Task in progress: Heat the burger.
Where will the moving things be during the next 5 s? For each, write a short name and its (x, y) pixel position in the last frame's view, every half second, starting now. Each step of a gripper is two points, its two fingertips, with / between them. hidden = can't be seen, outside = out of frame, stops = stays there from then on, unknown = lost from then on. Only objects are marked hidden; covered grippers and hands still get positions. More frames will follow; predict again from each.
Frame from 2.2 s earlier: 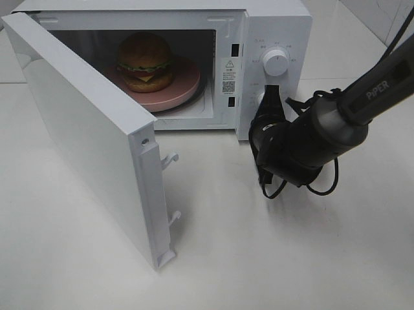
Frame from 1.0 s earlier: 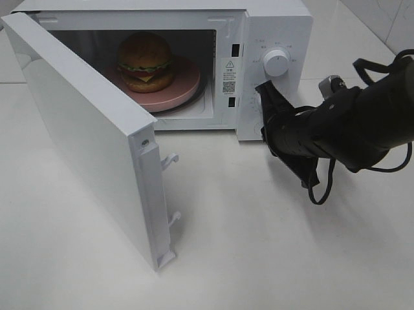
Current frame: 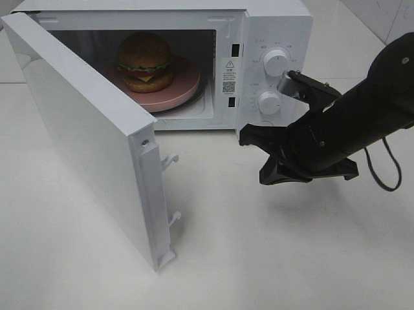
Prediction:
right gripper: (262, 180)/(241, 137) (304, 165)/(286, 139) (299, 156)/(309, 124) (299, 151)/(296, 112) (273, 159)/(273, 115) (232, 140)/(232, 100) (210, 133)/(209, 95) (188, 127)/(186, 89) (175, 126)/(173, 87) (167, 116)/(166, 86) (164, 115)/(163, 91)

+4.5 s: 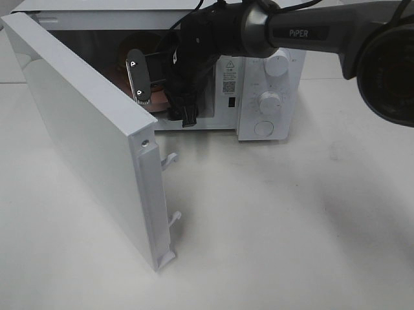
burger: (145, 63) (146, 63) (147, 63) (148, 63) (146, 62) (147, 68) (151, 73) (155, 79) (176, 85) (207, 90) (239, 95)
pink plate: (151, 83) (150, 83) (150, 83) (149, 83) (147, 83) (149, 90) (155, 96) (162, 103) (180, 116) (206, 126) (235, 135)
right gripper: (167, 116)/(166, 86) (164, 115)/(163, 91) (160, 114)/(160, 95) (157, 114)/(157, 100) (160, 113)/(158, 102) (166, 122)/(164, 111) (176, 127)/(173, 117) (186, 130)/(183, 121) (210, 144)/(207, 135) (242, 166)/(238, 155) (275, 189)/(270, 175)

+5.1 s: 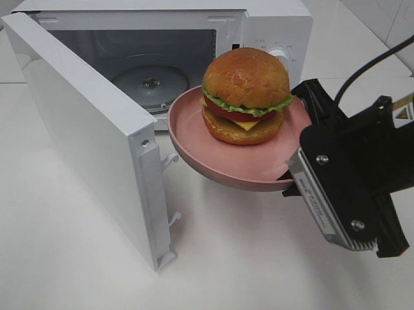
burger: (246, 96) (296, 106) (354, 108) (404, 118) hidden hidden hidden hidden hidden hidden hidden
pink plate: (241, 137) (297, 150) (352, 152) (404, 154) (413, 170) (413, 184) hidden hidden (413, 231) stops
right gripper: (282, 193)/(277, 180) (331, 219)/(325, 204) (379, 222)/(374, 206) outside outside outside outside outside (398, 258)/(404, 239) (399, 237)/(397, 212) (389, 216)/(372, 181)

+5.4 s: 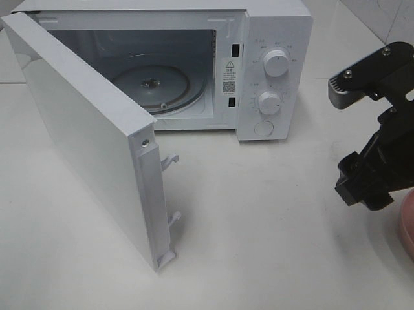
right gripper: (376, 208)/(349, 165) (382, 216)/(352, 170) outside outside outside outside outside outside outside outside outside

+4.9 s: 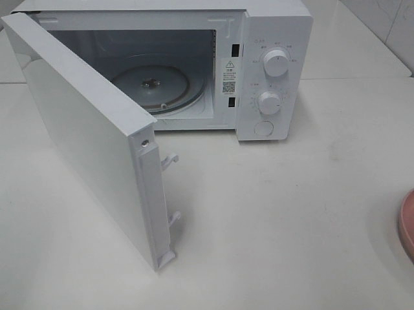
white microwave door: (91, 134) (91, 134) (91, 134) (91, 134) (91, 134) (103, 120) (118, 102) (133, 84) (133, 82) (133, 79) (133, 78)
left gripper: outside outside outside outside (45, 97)/(48, 131) (86, 89)/(94, 120) (136, 79)/(152, 106) (187, 69)/(210, 92) (196, 67)/(221, 89) (205, 65)/(231, 86) (217, 89)/(234, 116)

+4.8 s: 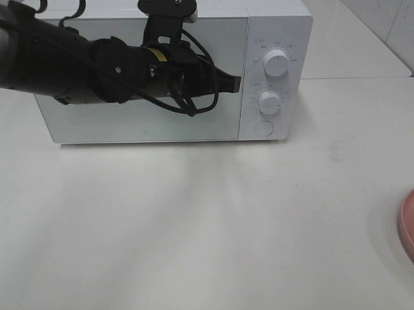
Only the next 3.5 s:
left gripper: (210, 63)/(238, 84) (226, 127)/(229, 165) (160, 129)/(154, 173) outside outside outside outside outside

